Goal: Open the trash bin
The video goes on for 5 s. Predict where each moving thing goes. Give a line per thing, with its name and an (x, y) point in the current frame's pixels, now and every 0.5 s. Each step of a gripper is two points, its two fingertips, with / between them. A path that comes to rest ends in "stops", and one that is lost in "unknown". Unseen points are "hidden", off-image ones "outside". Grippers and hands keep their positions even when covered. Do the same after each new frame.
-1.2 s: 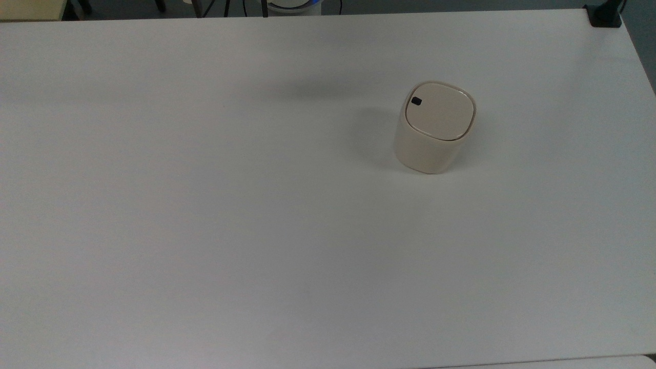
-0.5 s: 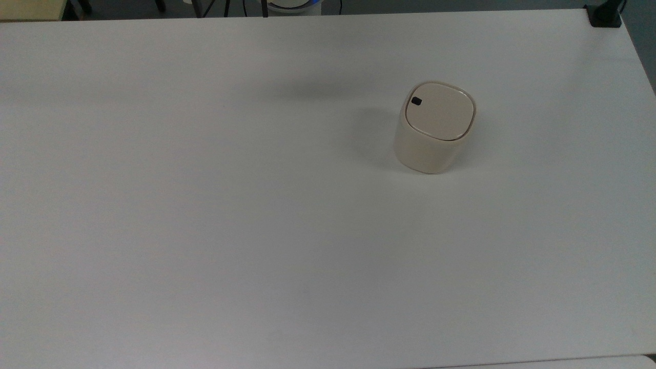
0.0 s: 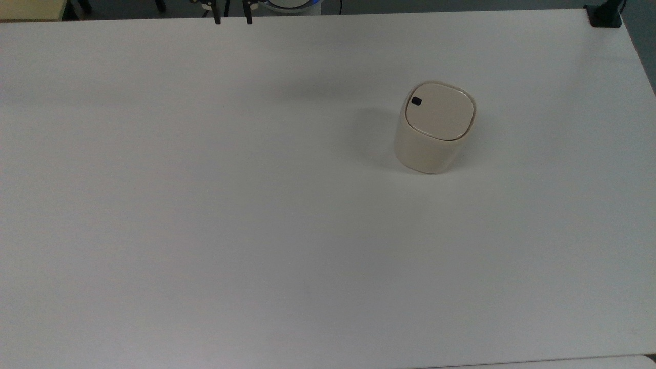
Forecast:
gripper: (219, 20)/(249, 20) (235, 22)/(239, 22) (321, 46)/(326, 45) (403, 74)/(407, 72) (424, 104)/(427, 101) (421, 108)/(424, 106) (420, 104)/(423, 101) (302, 95)/(306, 94) (215, 41)/(223, 41) (193, 31)/(239, 31) unknown

